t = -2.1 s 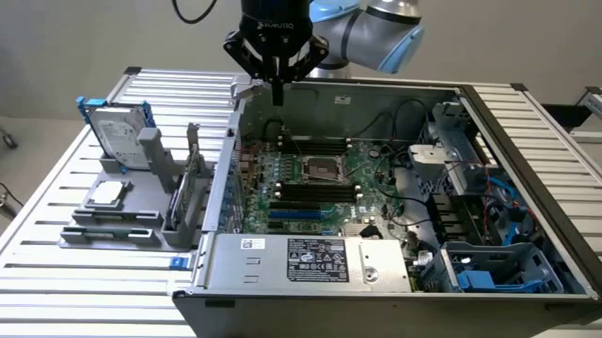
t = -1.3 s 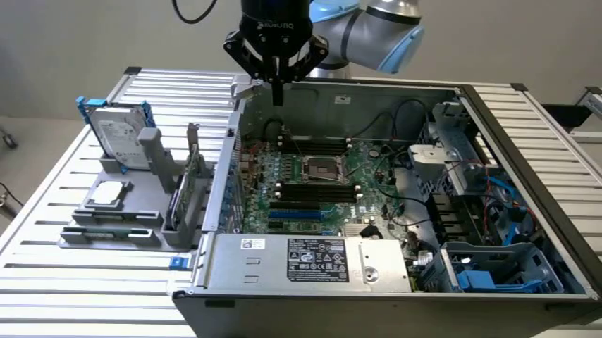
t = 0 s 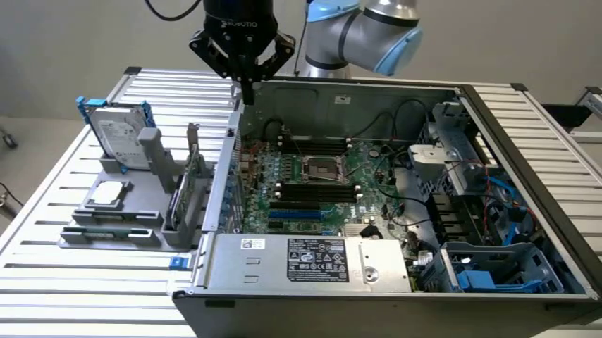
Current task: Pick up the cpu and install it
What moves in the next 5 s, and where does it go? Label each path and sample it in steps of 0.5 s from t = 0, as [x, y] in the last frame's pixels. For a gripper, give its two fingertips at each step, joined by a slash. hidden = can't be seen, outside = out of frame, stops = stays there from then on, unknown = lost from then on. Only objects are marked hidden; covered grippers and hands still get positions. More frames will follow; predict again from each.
gripper: [252, 102]/[251, 102] [236, 102]/[235, 102] [220, 104]/[219, 104] [205, 107]/[205, 107] [191, 110]/[191, 110] [177, 112]/[177, 112] [163, 114]/[163, 114] [149, 116]/[149, 116] [134, 117]/[134, 117] [120, 120]/[120, 119] [106, 122]/[105, 122]

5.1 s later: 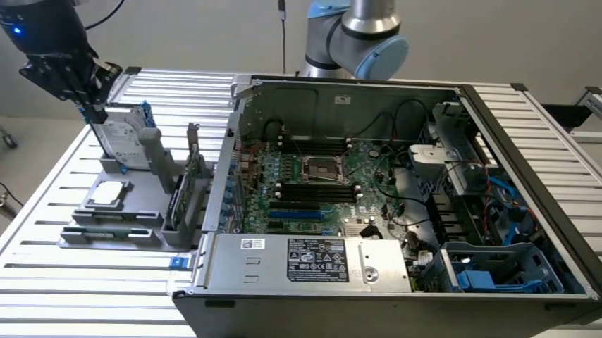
gripper: [103, 122]/[103, 122] [89, 124]/[88, 124] [82, 124]/[82, 124] [82, 124]/[82, 124] [82, 124]/[82, 124] [83, 125]/[81, 124] [91, 125]/[73, 124] [98, 128]/[68, 126] [101, 132]/[69, 130] [101, 138]/[70, 136] [101, 145]/[70, 143]

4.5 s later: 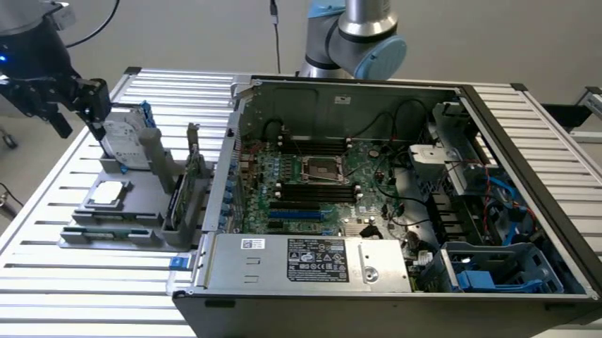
gripper: [101, 138]/[70, 136] [101, 145]/[70, 143] [103, 150]/[71, 149] [104, 156]/[73, 155] [106, 160]/[75, 160] [108, 164]/[77, 163] [110, 168]/[80, 167] [112, 172]/[82, 171] [114, 175]/[84, 175] [116, 179]/[87, 179] [118, 182]/[89, 182]

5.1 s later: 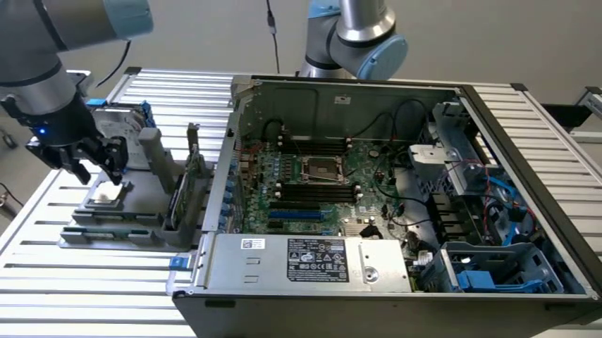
gripper: [118, 183]/[89, 183] [120, 187]/[91, 186] [122, 190]/[94, 190] [123, 192]/[95, 192] [123, 193]/[95, 192] [123, 194]/[95, 194] [123, 195]/[95, 195] [122, 196]/[97, 195] [122, 196]/[97, 195] [122, 195]/[97, 195] [119, 189]/[93, 189]

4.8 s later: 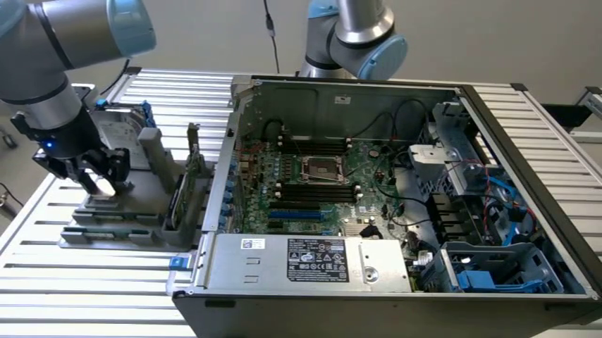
silver square CPU: [104, 188] [98, 179] [94, 170] [92, 161] [95, 152] [101, 143] [110, 134] [119, 125] [129, 119] [141, 115] [153, 112]
gripper: [120, 192]/[95, 191] [116, 184]/[90, 184] [111, 176]/[84, 176] [110, 167]/[82, 167] [113, 158]/[85, 157] [118, 148]/[89, 147] [127, 137]/[96, 136] [138, 129]/[106, 128] [149, 123]/[118, 123] [162, 119]/[130, 118] [174, 116]/[142, 115]

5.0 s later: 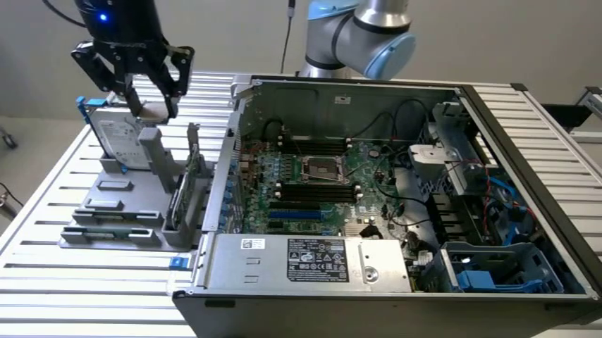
silver square CPU: [153, 112] [167, 110] [181, 107] [194, 105] [208, 103] [222, 102] [237, 101] [252, 100] [267, 102] [282, 107] [296, 111]
gripper: [174, 116]/[142, 115] [185, 113]/[154, 112] [198, 110]/[166, 109] [211, 109]/[180, 108] [225, 107]/[195, 106] [239, 105]/[209, 104] [253, 103]/[223, 102] [268, 103]/[239, 102] [283, 106]/[254, 105] [298, 111]/[269, 110] [311, 114]/[284, 113]

